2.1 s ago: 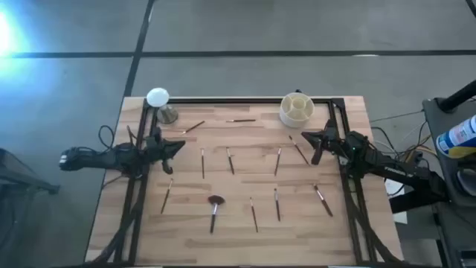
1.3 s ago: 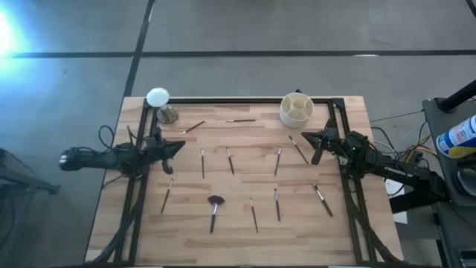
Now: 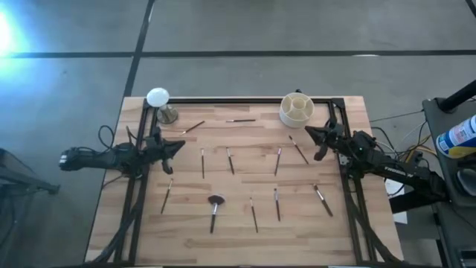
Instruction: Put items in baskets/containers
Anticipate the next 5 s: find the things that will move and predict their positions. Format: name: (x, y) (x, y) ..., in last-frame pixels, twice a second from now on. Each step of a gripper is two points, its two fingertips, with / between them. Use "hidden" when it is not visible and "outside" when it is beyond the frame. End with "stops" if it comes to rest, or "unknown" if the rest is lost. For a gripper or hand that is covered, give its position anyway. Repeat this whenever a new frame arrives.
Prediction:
thin black makeup brush: (299, 150) (299, 150) (299, 150) (299, 150) (299, 150) (297, 149) (287, 105) (291, 102) (295, 99) stops
robot's right gripper: (305, 127)/(305, 127) (301, 123)/(301, 123) (294, 136)/(294, 135) (289, 139)/(293, 137) (288, 140)/(291, 138) (287, 136)/(287, 136) (286, 98)/(286, 98) (306, 80)/(306, 80) (300, 88)/(300, 88) (297, 89)/(298, 88) (299, 91)/(302, 90)

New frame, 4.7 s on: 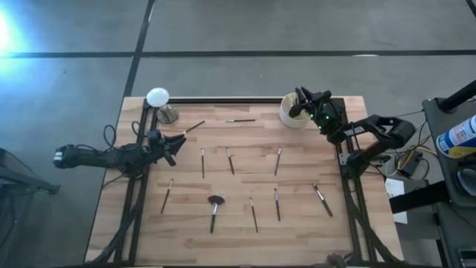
thin black makeup brush: (203, 163) (203, 163) (203, 163) (203, 163) (203, 163) (203, 163) (203, 163) (199, 159) (213, 149) (232, 146) (248, 145)
robot's left gripper: (185, 138)/(187, 141) (188, 142)/(188, 142) (192, 156)/(192, 156) (189, 175)/(189, 175) (196, 157)/(201, 157) (199, 148)/(205, 148) (201, 150)/(205, 150) (203, 146)/(203, 146) (218, 131)/(218, 131) (236, 134)/(236, 134) (251, 135)/(251, 135)
robot's right gripper: (297, 90)/(300, 88) (300, 95)/(301, 94) (289, 112)/(289, 112) (279, 123)/(279, 123) (275, 124)/(275, 124) (274, 124)/(274, 124) (274, 124)/(274, 124) (274, 124)/(274, 124) (274, 127)/(274, 127) (264, 135)/(264, 135) (252, 143)/(253, 139)

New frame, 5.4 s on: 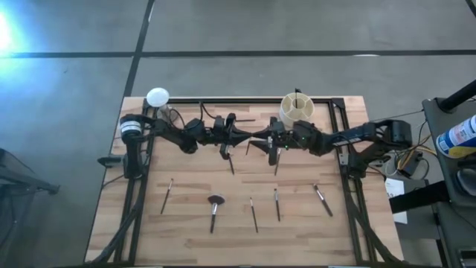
thin black makeup brush: (248, 144) (252, 138) (273, 114) (298, 92) (297, 95) (295, 98) stops
robot's left gripper: (251, 134)/(251, 134) (249, 129)/(249, 129) (236, 129)/(236, 131) (234, 131)/(234, 133) (234, 130)/(234, 132) (234, 130)/(234, 132) (233, 127)/(233, 129) (230, 136)/(231, 136) (205, 157)/(205, 157) (178, 177)/(183, 177) (171, 178)/(176, 178)
robot's right gripper: (250, 141)/(250, 135) (246, 138)/(246, 138) (273, 104)/(273, 104) (296, 88)/(296, 88) (293, 91)/(294, 90) (298, 91)/(301, 90) (298, 93)/(299, 93) (295, 110)/(295, 110) (298, 116)/(298, 116) stops

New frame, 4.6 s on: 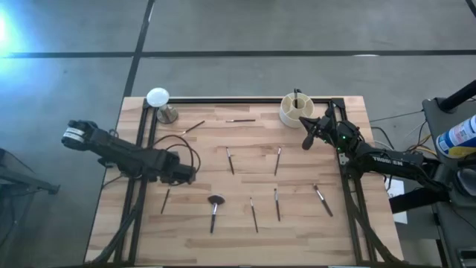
thin black makeup brush: (167, 197) (167, 197) (167, 197) (179, 183) (214, 157) (232, 144) (241, 138) (247, 134) (247, 133) (248, 134) (250, 136)
robot's left gripper: (175, 179)/(180, 179) (170, 178)/(175, 177) (173, 178)/(173, 178) (180, 166)/(180, 166) (221, 142)/(221, 142) (233, 131)/(233, 131) (244, 125)/(244, 125) (246, 124)/(246, 124) (246, 124)/(246, 124) (245, 122)/(245, 122) (237, 121)/(237, 124)
robot's right gripper: (299, 118)/(299, 118) (299, 118)/(299, 118) (299, 118)/(299, 118) (299, 118)/(299, 118) (299, 117)/(299, 117) (294, 121)/(294, 121) (276, 127)/(276, 127) (254, 131)/(254, 127) (244, 131)/(245, 127) (244, 130)/(244, 130) (248, 129)/(248, 128)

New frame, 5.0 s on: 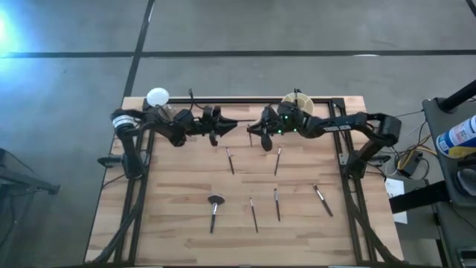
thin black makeup brush: (250, 136) (265, 122) (281, 108) (293, 98) stops
light-tipped makeup brush: (193, 128) (193, 128) (193, 128) (193, 128) (193, 128) (193, 128) (193, 128) (193, 128) (192, 128) (192, 128) (204, 135)
robot's left gripper: (237, 121)/(237, 124) (234, 123)/(234, 125) (234, 123)/(234, 126) (234, 124)/(234, 126) (237, 125)/(237, 127) (236, 132)/(236, 132) (196, 139)/(197, 140) (184, 135)/(187, 136) (179, 133)/(183, 135) (180, 144)/(181, 145) (197, 144)/(197, 144)
robot's right gripper: (248, 129)/(248, 128) (281, 99)/(281, 98) (298, 86)/(298, 86) (295, 94)/(297, 93) (298, 100)/(299, 99) (294, 110)/(294, 110) (293, 115)/(293, 115) (289, 123)/(289, 123) stops

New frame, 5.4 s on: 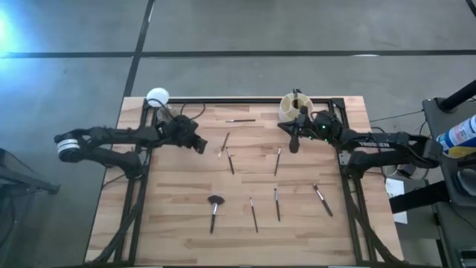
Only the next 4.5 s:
light-tipped makeup brush: (224, 144) (231, 146) (234, 147) (235, 147) (235, 147) (236, 147) (236, 147) (236, 147) (235, 152) (239, 155)
robot's left gripper: (207, 143)/(207, 143) (218, 151)/(221, 154) (229, 153)/(232, 156) (229, 152)/(232, 155) (230, 153)/(234, 155) (224, 151)/(228, 154) (221, 154)/(224, 156) (220, 157)/(220, 157) (222, 154)/(222, 154) (222, 155)/(223, 156)
robot's right gripper: (277, 125)/(277, 125) (269, 128)/(269, 128) (269, 129)/(269, 129) (269, 129)/(269, 129) (269, 129)/(269, 129) (269, 130)/(269, 130) (269, 130)/(269, 129) (269, 130)/(269, 130) (268, 129)/(268, 129) (259, 138)/(260, 133)

